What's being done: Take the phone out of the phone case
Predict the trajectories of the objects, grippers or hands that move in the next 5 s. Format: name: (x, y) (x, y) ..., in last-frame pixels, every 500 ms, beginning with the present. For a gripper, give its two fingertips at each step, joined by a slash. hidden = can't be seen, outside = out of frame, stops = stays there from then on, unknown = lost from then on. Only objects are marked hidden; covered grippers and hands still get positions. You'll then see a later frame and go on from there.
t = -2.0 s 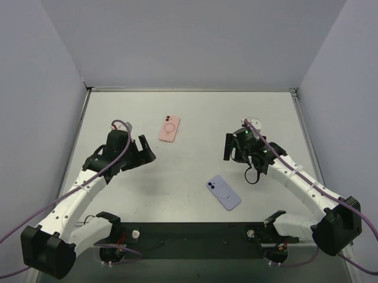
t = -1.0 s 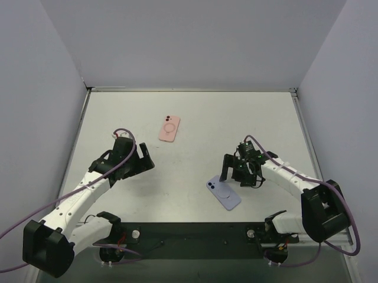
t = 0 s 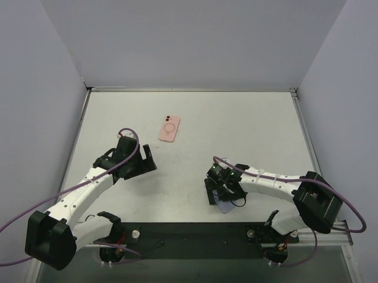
lavender phone case: (220, 196) (220, 196) (214, 190) (209, 186) (208, 187) (208, 186) (193, 173) hidden hidden (214, 154) (203, 153)
blue phone: (220, 196) (220, 196) (214, 190) (209, 186) (208, 187) (208, 186) (193, 173) hidden hidden (214, 154) (203, 153)
robot's left gripper: (138, 173)/(156, 167) (142, 168)/(160, 162) (161, 179)/(174, 171) (182, 187)/(192, 177) (197, 187)/(204, 177) (206, 179)/(206, 179) (199, 166)/(201, 165) (195, 165)/(197, 164) (194, 164)/(197, 163) (183, 147)/(195, 138) (171, 145)/(179, 138)
robot's right gripper: (213, 203)/(235, 199) (216, 203)/(229, 200) (209, 197)/(225, 195) (203, 192)/(218, 193) (202, 194)/(217, 195) (202, 193)/(217, 193) (193, 180)/(212, 172) (199, 181)/(206, 177) (202, 179)/(204, 178) (214, 168)/(217, 167) (205, 157)/(207, 158)

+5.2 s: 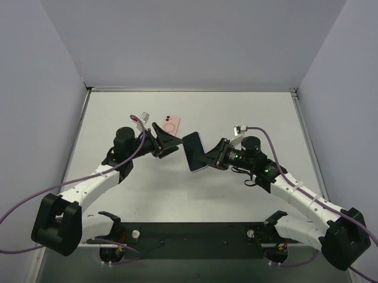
lavender phone case: (195, 152) (188, 148) (182, 148) (181, 144) (179, 141) (178, 139) (174, 130) (171, 108) (169, 95) (168, 89) (171, 93)
blue phone: (195, 152) (188, 148) (182, 148) (181, 144) (179, 141) (178, 139) (174, 130) (171, 108) (169, 95) (168, 89) (171, 93)
robot's left gripper: (178, 147)/(182, 140) (182, 144)/(183, 138) (182, 143)/(183, 140) (182, 138)/(182, 137) (179, 135)/(179, 134) (177, 132)/(177, 131) (173, 125)/(173, 124) (169, 106)/(168, 104) (163, 84)/(161, 83) (163, 83)/(162, 82) (170, 89)/(168, 88)
robot's right gripper: (198, 158)/(200, 159) (191, 155)/(191, 156) (185, 156)/(185, 157) (185, 155)/(188, 161) (194, 154)/(196, 157) (189, 148)/(190, 149) (191, 135)/(191, 137) (191, 107)/(190, 110) (189, 83)/(187, 85) (191, 85)/(188, 88) (194, 98)/(194, 100)

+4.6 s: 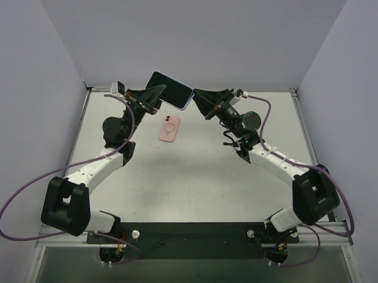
lavender phone case: (169, 91) (171, 93) (175, 96) (178, 98) (198, 112) (224, 139) (228, 160) (219, 163) (210, 163) stops
blue phone: (169, 91) (171, 93) (175, 96) (178, 98) (198, 112) (224, 139) (227, 160) (218, 163) (208, 163) (210, 162) (212, 162)
robot's left gripper: (166, 85)/(165, 85) (170, 88)/(168, 87) (174, 91)/(174, 90) (178, 93)/(177, 92) (193, 116)/(191, 110) (192, 143)/(195, 135) (180, 154)/(192, 145) (190, 166)/(201, 158) (194, 168)/(204, 160) (199, 175)/(208, 171) (202, 172)/(211, 170)
robot's right gripper: (194, 89)/(192, 92) (194, 97)/(194, 99) (190, 102)/(191, 105) (186, 108)/(186, 109) (202, 121)/(203, 122) (233, 144)/(236, 145) (231, 164)/(234, 164) (220, 166)/(223, 165) (209, 171)/(212, 170) stops

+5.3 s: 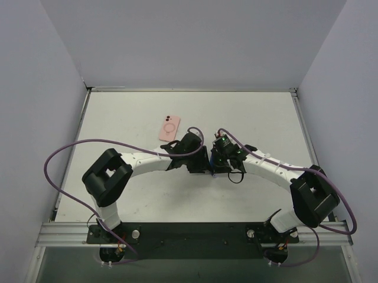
lavender phone case: (214, 162) (215, 161) (217, 160) (215, 158) (212, 160) (210, 162) (218, 159) (244, 148) (261, 130) (262, 135) (262, 135)
blue phone: (213, 162) (213, 161) (215, 160) (214, 160) (210, 161) (208, 162) (206, 159) (193, 140) (166, 131) (141, 136) (140, 135)
robot's left gripper: (204, 171)/(211, 170) (210, 169)/(212, 169) (213, 168)/(214, 168) (210, 166)/(211, 166) (205, 169)/(207, 169) (205, 171)/(206, 171) (203, 171)/(205, 171) (188, 148)/(189, 147) (161, 141)/(162, 141) (139, 145)/(140, 145) (135, 144)/(140, 140)
robot's right gripper: (212, 171)/(215, 171) (213, 170)/(216, 170) (217, 170)/(220, 170) (216, 168)/(218, 167) (211, 170)/(214, 170) (211, 172)/(214, 172) (226, 174)/(228, 175) (240, 157)/(242, 158) (253, 133)/(261, 143) (259, 146)/(273, 159) (243, 163)/(259, 174)

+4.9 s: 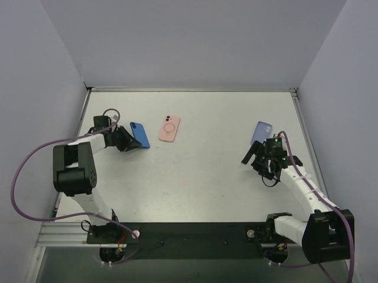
phone in pink case: (169, 129) (169, 129) (169, 129) (169, 129) (169, 129) (176, 148) (185, 164) (193, 170) (196, 167) (199, 162) (197, 165)
robot's left gripper: (140, 145)/(140, 144) (132, 140)/(148, 134) (153, 135)/(170, 134) (159, 137)/(175, 138) (159, 136)/(175, 138) (162, 143)/(177, 145) (175, 173)/(191, 174) (184, 179)/(200, 178) (185, 178)/(201, 177) (178, 158)/(188, 153) (187, 159)/(190, 152)
robot's right gripper: (243, 162)/(259, 172) (243, 167)/(261, 176) (243, 167)/(261, 177) (244, 168)/(262, 177) (244, 168)/(262, 177) (243, 168)/(261, 177) (224, 165)/(240, 174) (201, 166)/(212, 174) (196, 162)/(197, 164) (202, 150)/(203, 151) (196, 161)/(197, 161)

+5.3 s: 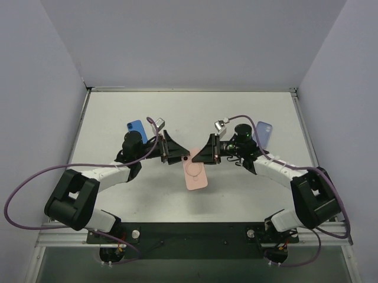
phone in pink case: (194, 169) (191, 165) (191, 163) (192, 164) (191, 166) (188, 165) (188, 165) (186, 164) (180, 164) (173, 166) (167, 167)
robot's left gripper: (188, 157)/(190, 152) (188, 158)/(189, 155) (188, 158)/(188, 155) (189, 155)/(189, 152) (185, 148)/(184, 142) (184, 146)/(183, 143) (183, 145)/(183, 144) (182, 144)/(182, 143) (170, 149)/(171, 148) (161, 154)/(162, 152) (158, 157)/(159, 155)
robot's right gripper: (192, 160)/(193, 161) (187, 155)/(187, 157) (189, 155)/(190, 157) (190, 155)/(191, 155) (190, 159)/(190, 160) (186, 156)/(186, 157) (185, 156)/(185, 157) (191, 153)/(202, 156) (185, 166)/(202, 162) (172, 183)/(188, 172) (170, 177)/(174, 173)

